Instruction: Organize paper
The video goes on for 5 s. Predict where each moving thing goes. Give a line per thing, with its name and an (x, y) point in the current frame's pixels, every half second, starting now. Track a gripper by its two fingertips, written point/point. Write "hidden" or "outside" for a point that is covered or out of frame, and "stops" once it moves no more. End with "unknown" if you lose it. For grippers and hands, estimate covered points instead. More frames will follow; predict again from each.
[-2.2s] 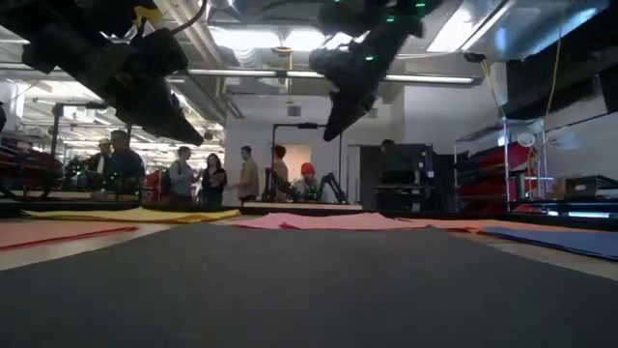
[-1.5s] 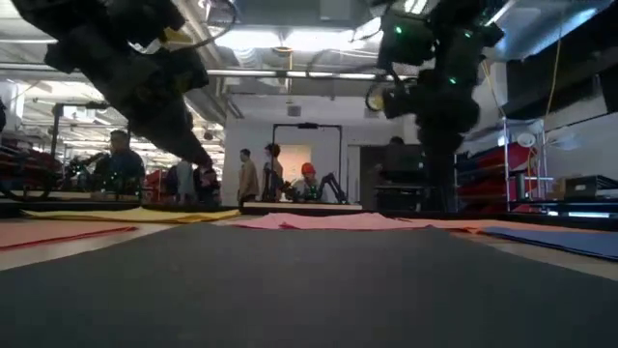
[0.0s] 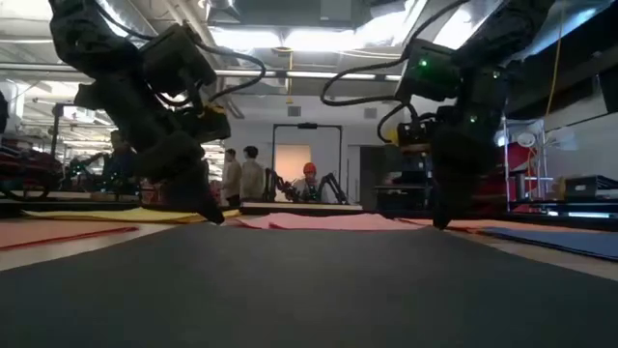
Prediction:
pink paper stack: (328, 221) (328, 221) (327, 221) (327, 221) (321, 221) (322, 221) (322, 221) (322, 221) (321, 221) (316, 221) (313, 221)
left gripper: (218, 224)/(223, 220) (219, 225)/(224, 221) (221, 225)/(226, 223) (228, 226)/(233, 223) (228, 226)/(234, 223) (239, 197)/(245, 193) (238, 205)/(243, 201) (238, 212)/(243, 209) (247, 219)/(253, 216) (251, 218)/(256, 215) (250, 215)/(256, 212)
right gripper: (436, 227)/(442, 229) (441, 226)/(448, 227) (445, 225)/(451, 227) (435, 227)/(441, 229) (422, 225)/(430, 227) (424, 221)/(430, 223) (423, 223)/(429, 224) (422, 224)/(427, 225) (419, 226)/(424, 227) stops

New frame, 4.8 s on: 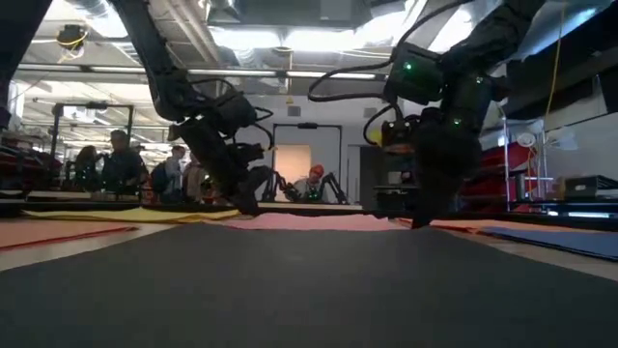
left gripper: (252, 217)/(258, 214) (248, 212)/(253, 210) (243, 208)/(248, 205) (213, 219)/(218, 218) (215, 220)/(221, 219) (219, 221)/(225, 219) (223, 221)/(229, 220) (228, 222)/(234, 221) (233, 223)/(238, 221) stops
right gripper: (411, 227)/(418, 228) (423, 228)/(430, 229) (435, 228)/(442, 230) (443, 230)/(451, 233) (438, 228)/(447, 231) (409, 226)/(416, 228) (426, 226)/(435, 230) (436, 224)/(444, 228) (444, 227)/(451, 229) (453, 232)/(461, 234) (440, 228)/(449, 231)

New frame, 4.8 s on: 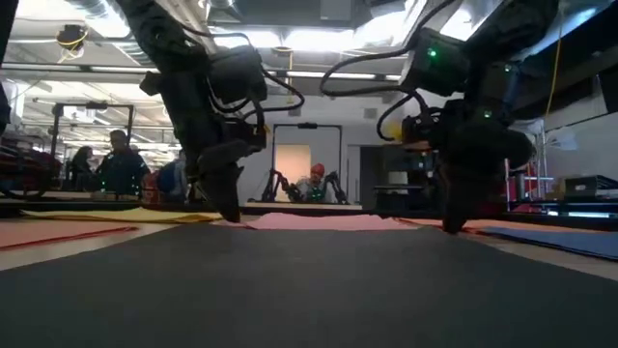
left gripper: (234, 223)/(239, 221) (238, 223)/(243, 221) (239, 223)/(245, 221) (238, 223)/(244, 221) (240, 223)/(246, 221) (245, 222)/(251, 220) (250, 219)/(256, 216) (246, 212)/(252, 209) (243, 204)/(249, 202) (258, 215)/(264, 212) (270, 223)/(276, 220)
right gripper: (445, 230)/(454, 233) (432, 225)/(442, 229) (448, 229)/(459, 235) (433, 224)/(443, 227) (428, 225)/(438, 227) (423, 225)/(430, 227) (417, 225)/(422, 227) (412, 225)/(419, 227) (408, 225)/(415, 227) (408, 220)/(415, 222) (408, 217)/(415, 217)

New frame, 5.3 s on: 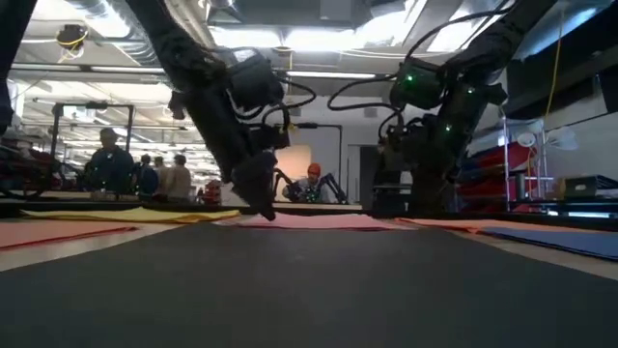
orange paper sheet: (46, 232) (46, 232) (46, 232) (48, 232) (49, 233) (50, 231) (62, 224) (93, 216) (124, 216) (133, 218) (139, 218)
left gripper: (269, 221)/(275, 217) (180, 199)/(189, 198) (106, 215)/(123, 214) (101, 226)/(116, 225) (108, 226)/(116, 225) (113, 218)/(119, 217) (142, 192)/(147, 191) (187, 159)/(193, 157) (215, 147)/(220, 145) (218, 145)/(224, 143) (224, 141)/(231, 138)
right gripper: (408, 217)/(415, 217) (410, 216)/(416, 217) (408, 213)/(415, 214) (407, 212)/(413, 213) (407, 212)/(413, 213) (407, 212)/(413, 213) (400, 202)/(407, 204) (356, 156)/(361, 162) (279, 118)/(283, 128) (234, 138)/(239, 150) (234, 147)/(238, 155)

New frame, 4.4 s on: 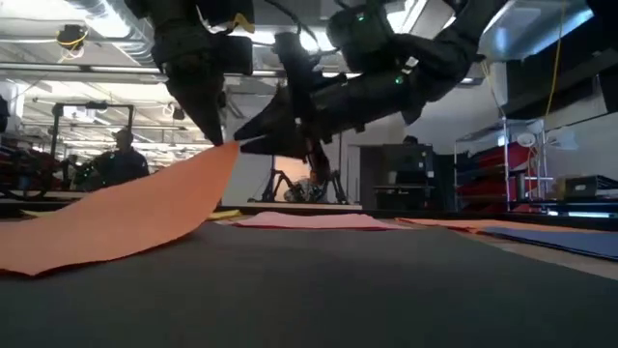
orange paper sheet: (131, 217) (138, 218) (145, 218) (234, 204) (396, 184) (430, 186) (464, 188) (498, 189) (492, 195) (485, 209) (478, 220)
left gripper: (217, 146)/(222, 144) (223, 142)/(229, 139) (229, 138)/(237, 134) (181, 56)/(238, 65) (159, 69)/(217, 50) (157, 72)/(217, 53) (155, 74)/(217, 55) (154, 77)/(217, 58) stops
right gripper: (234, 136)/(239, 149) (234, 145)/(239, 154) (235, 154)/(238, 159) (285, 144)/(289, 148) (393, 122)/(398, 124) (419, 126)/(424, 128) (445, 130)/(450, 132) (471, 134)/(476, 136) (468, 140)/(473, 142) (485, 159)/(493, 152) (485, 159)/(493, 152)

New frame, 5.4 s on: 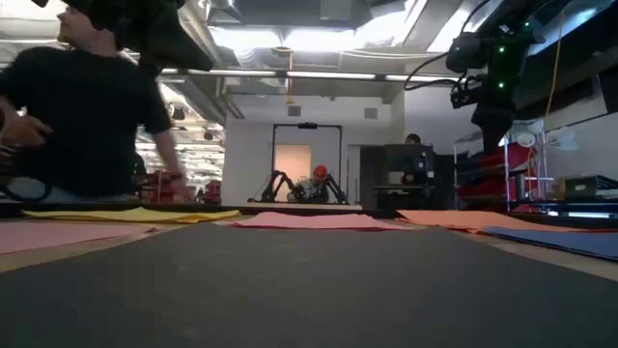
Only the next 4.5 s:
pink paper sheet: (56, 234) (56, 234) (56, 234) (56, 234) (56, 234) (56, 234) (61, 235) (64, 233) (65, 231) (100, 203)
left gripper: (150, 79)/(212, 67) (150, 79)/(212, 67) (136, 98)/(168, 81) (119, 147)/(147, 138) (103, 197)/(125, 195) (112, 225)/(130, 224) (137, 218)/(154, 216) (149, 220)/(162, 218) (157, 228)/(165, 226) (210, 183)/(216, 180)
right gripper: (485, 159)/(493, 152) (485, 159)/(493, 152) (478, 159)/(486, 155) (467, 154)/(474, 153) (457, 149)/(462, 151) (455, 148)/(460, 150) (455, 148)/(460, 150) (452, 147)/(457, 149) stops

